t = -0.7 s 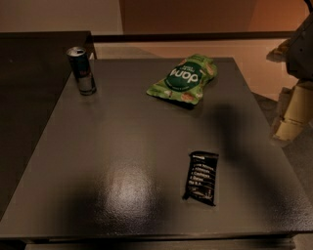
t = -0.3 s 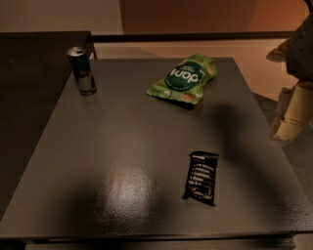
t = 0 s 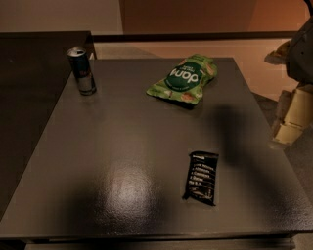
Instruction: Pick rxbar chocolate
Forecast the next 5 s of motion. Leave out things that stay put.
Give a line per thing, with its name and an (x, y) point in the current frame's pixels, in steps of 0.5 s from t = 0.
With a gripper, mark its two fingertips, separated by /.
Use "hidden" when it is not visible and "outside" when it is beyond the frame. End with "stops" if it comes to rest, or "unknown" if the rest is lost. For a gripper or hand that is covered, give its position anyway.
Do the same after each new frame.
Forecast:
black chocolate RXBAR: (202, 178) (202, 178) (202, 178) (202, 178) (202, 178) (202, 178) (200, 179) (198, 181) (197, 179) (200, 175) (208, 160)
robot gripper: (265, 60)/(273, 146) (247, 79)/(254, 167) (233, 98)/(238, 185) (222, 116)/(224, 202) (212, 128)/(213, 214) (205, 137)/(205, 222) (199, 144)/(198, 216) (194, 150)/(192, 208) (192, 153)/(190, 201) (195, 152)/(192, 192) (203, 137)/(199, 177)

